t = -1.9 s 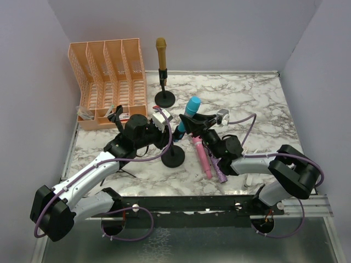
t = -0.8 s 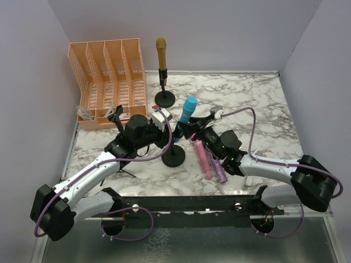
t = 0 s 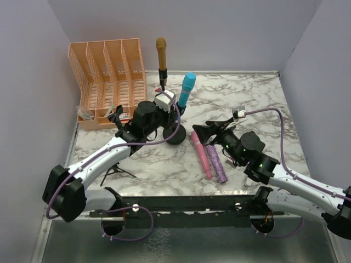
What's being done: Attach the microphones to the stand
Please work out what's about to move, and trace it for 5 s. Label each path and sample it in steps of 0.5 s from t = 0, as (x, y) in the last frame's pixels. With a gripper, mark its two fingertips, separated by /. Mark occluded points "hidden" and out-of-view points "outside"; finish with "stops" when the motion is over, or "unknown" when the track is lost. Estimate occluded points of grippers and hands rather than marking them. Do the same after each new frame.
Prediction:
blue microphone: (185, 95) (199, 71) (200, 61) (196, 58) stops
black round-base microphone stand: (175, 128) (189, 103) (190, 92) (189, 91) stops
robot's left gripper: (174, 111)/(177, 113) (188, 84)/(191, 85) (188, 75)/(192, 76) (185, 76)/(188, 76) (183, 66)/(195, 68) (161, 62)/(182, 65) (131, 77)/(155, 80) (121, 88)/(145, 90) (122, 90)/(146, 92) (123, 91)/(147, 94) (123, 93)/(147, 96)
robot's right gripper: (194, 124)/(206, 121) (197, 127)/(209, 125) (200, 128)/(211, 126) (200, 130)/(212, 128) (200, 128)/(212, 126) (182, 132)/(194, 128) (135, 149)/(145, 143) (116, 163)/(123, 155) (110, 163)/(116, 157) (110, 160)/(112, 157) (109, 162)/(112, 159)

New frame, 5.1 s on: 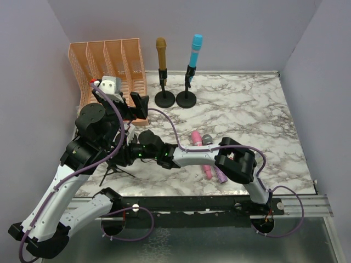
black tripod microphone stand: (114, 166) (139, 153) (161, 143) (170, 141) (173, 142) (171, 148) (169, 150) (169, 151) (171, 151) (171, 147) (172, 146)
robot's left gripper: (123, 93)/(147, 96) (126, 94)/(150, 97) (137, 106)/(158, 108) (145, 126)/(163, 127) (156, 136)/(170, 139) (165, 137)/(174, 142) (168, 141)/(174, 145) (172, 145)/(173, 146) (173, 146)/(174, 147) (173, 143)/(175, 144) (174, 140)/(176, 141)
robot's right gripper: (110, 162)/(112, 159) (124, 155)/(126, 154) (164, 137)/(166, 136) (173, 134)/(175, 133) (175, 134)/(177, 134) (172, 139)/(174, 139) (171, 140)/(172, 140) (170, 140)/(172, 140) (173, 141)/(174, 140) (173, 135)/(179, 133) (174, 134)/(177, 135)

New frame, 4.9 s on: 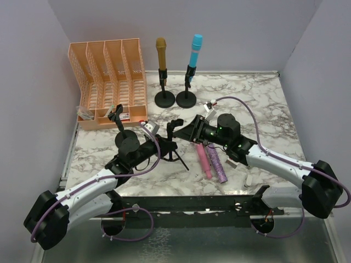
black tripod microphone stand: (172, 146) (172, 145) (172, 145) (171, 144) (171, 145) (171, 145) (170, 144) (169, 138) (169, 135) (169, 141) (170, 146)
robot's left gripper: (174, 141)/(176, 142) (174, 140)/(176, 141) (175, 140)/(177, 141) (175, 140)/(176, 141) (175, 140)/(176, 141) (175, 140)/(176, 142) (174, 141)/(176, 142) (172, 140)/(174, 141) (172, 139)/(174, 140) (167, 129)/(177, 136) (178, 128)/(178, 128)
robot's right gripper: (174, 134)/(177, 135) (173, 134)/(174, 135) (174, 135)/(175, 133) (172, 132)/(178, 129) (172, 133)/(173, 132) (167, 129)/(172, 123) (167, 128)/(169, 126) (168, 105)/(171, 105) (169, 99)/(171, 98) (168, 114)/(170, 113) (167, 117)/(169, 115)

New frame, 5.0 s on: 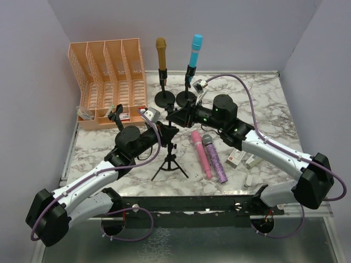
black tripod microphone stand: (170, 146) (171, 147) (171, 147) (170, 146) (168, 144) (168, 142) (170, 143) (170, 144) (169, 141) (167, 139) (167, 139)
robot's left gripper: (178, 128)/(178, 128) (178, 129)/(178, 129) (177, 128)/(178, 128) (178, 129)/(179, 129) (175, 126)/(176, 127) (174, 125)/(175, 125) (176, 126)/(176, 127) (176, 126)/(177, 127) (175, 124)/(175, 124) (171, 120)/(172, 121) (171, 121)/(172, 121)
robot's right gripper: (167, 117)/(169, 115) (175, 135)/(181, 128) (175, 152)/(179, 144) (173, 148)/(173, 146) (172, 143)/(173, 143) (171, 138)/(175, 140) (174, 143)/(176, 138) (173, 146)/(175, 142) (173, 141)/(174, 141) (172, 133)/(177, 138) (173, 140)/(177, 134)

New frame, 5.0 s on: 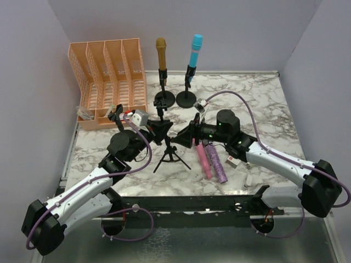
black tripod microphone stand: (167, 139) (168, 139) (167, 139) (167, 139) (168, 140) (168, 141) (168, 138) (169, 129) (170, 120) (167, 109) (166, 104)
robot's left gripper: (171, 121)/(172, 121) (172, 121)/(173, 122) (172, 122)/(173, 122) (171, 122)/(172, 123) (171, 121)/(172, 121) (172, 122)/(173, 123) (172, 122)/(173, 122) (170, 118)/(171, 118) (173, 114)/(174, 114) (173, 96)/(174, 96) (171, 92)/(171, 92)
robot's right gripper: (173, 140)/(177, 134) (171, 141)/(173, 137) (171, 139)/(171, 138) (173, 138)/(173, 139) (173, 138)/(178, 133) (171, 144)/(173, 137) (171, 141)/(171, 140) (169, 136)/(170, 136) (181, 122)/(188, 128) (194, 123)/(204, 129) (194, 127)/(205, 133)

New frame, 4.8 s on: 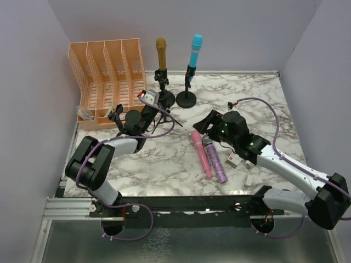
black tripod microphone stand: (164, 103) (167, 106) (169, 108) stops
pink microphone: (201, 154) (201, 154) (201, 154) (201, 154) (201, 154) (200, 155) (197, 133) (190, 86) (178, 36) (164, 38) (162, 44)
robot's left gripper: (168, 90)/(169, 91) (174, 93)/(175, 93) (171, 91)/(178, 96) (154, 93)/(165, 97) (140, 99)/(153, 100) (133, 105)/(148, 105) (125, 108)/(143, 106) (124, 108)/(143, 106) (127, 108)/(145, 107) stops
robot's right gripper: (195, 125)/(205, 130) (194, 129)/(205, 135) (195, 136)/(206, 140) (195, 142)/(207, 142) (194, 149)/(204, 148) (195, 149)/(201, 148) (194, 138)/(199, 137) (190, 69)/(196, 69) (171, 31)/(179, 29) (156, 35)/(163, 32) (156, 40)/(162, 37)

